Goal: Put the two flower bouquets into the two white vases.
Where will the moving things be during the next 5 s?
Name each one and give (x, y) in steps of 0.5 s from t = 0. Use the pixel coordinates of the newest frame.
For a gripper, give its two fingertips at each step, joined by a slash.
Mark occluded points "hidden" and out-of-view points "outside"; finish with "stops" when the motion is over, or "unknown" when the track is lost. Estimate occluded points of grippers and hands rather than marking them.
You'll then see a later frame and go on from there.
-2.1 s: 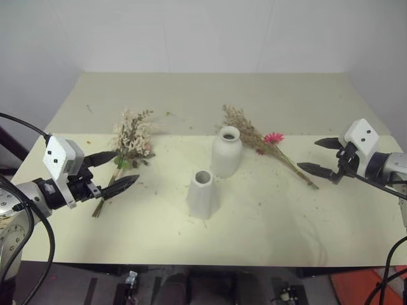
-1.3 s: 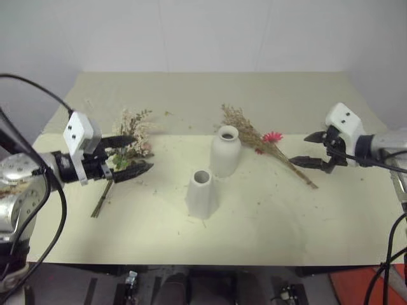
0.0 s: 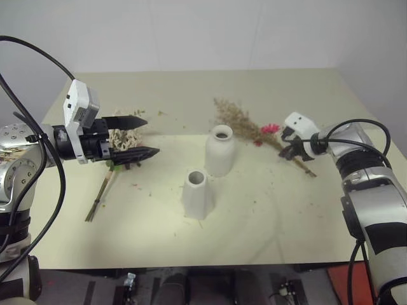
dried bouquet with red flowers: (254, 132) (296, 16) (257, 35) (236, 46) (222, 48) (226, 51) (233, 37) (223, 53) (216, 66) (210, 77) (219, 78)
left gripper: (148, 122)/(160, 150) (151, 119)/(160, 147) (152, 121)/(160, 147) (152, 122)/(160, 148) (152, 123)/(160, 149) (152, 123)/(160, 149) (153, 123)/(160, 149) (153, 124)/(161, 149) (153, 124)/(160, 149) (149, 126)/(158, 151) (124, 141)/(137, 162)
right gripper: (281, 150)/(279, 155) (282, 36)/(279, 38) (240, 62)/(237, 64) (220, 77)/(218, 79) (209, 85)/(207, 87) (212, 87)/(209, 90) (216, 65)/(214, 68) (211, 91)/(208, 94) (211, 104)/(206, 107) (227, 109)/(209, 119) (248, 122)/(233, 145)

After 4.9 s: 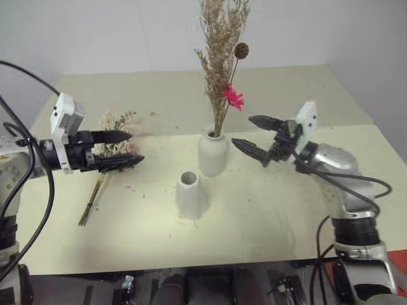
bouquet with pink roses and daisies: (113, 159) (115, 156) (116, 154) (121, 127) (132, 61) (176, 35) (204, 53) (220, 65) (226, 76) (228, 67) (228, 52)
left gripper: (132, 135)/(144, 158) (107, 157)/(123, 173) (109, 165)/(121, 176) (121, 148)/(127, 152) (137, 84)/(142, 88) (187, 41)/(190, 45) (209, 83)/(212, 87) (216, 110)/(220, 113) (218, 120)/(221, 123) (221, 109)/(224, 113) (223, 92)/(226, 96)
right gripper: (249, 118)/(231, 140) (244, 125)/(238, 154) (239, 116)/(241, 149) (240, 119)/(244, 153) (247, 136)/(251, 168) (255, 154)/(260, 187) (250, 152)/(254, 187) (247, 153)/(251, 188) (247, 151)/(250, 185) (246, 146)/(249, 180) (245, 142)/(247, 177)

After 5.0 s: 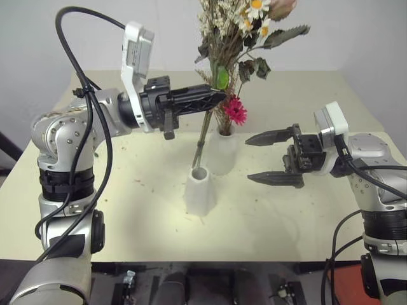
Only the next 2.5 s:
bouquet with pink roses and daisies: (228, 52) (231, 55) (231, 71) (230, 89) (219, 102) (203, 126)
left gripper: (223, 92)/(226, 96) (228, 95)/(231, 98) (226, 113)/(229, 118) (218, 133)/(223, 139) (200, 132)/(209, 161) (164, 148)/(176, 172)
right gripper: (245, 142)/(247, 177) (245, 141)/(247, 175) (246, 141)/(247, 174) (249, 142)/(250, 172) (249, 143)/(250, 173) (253, 150)/(252, 180)

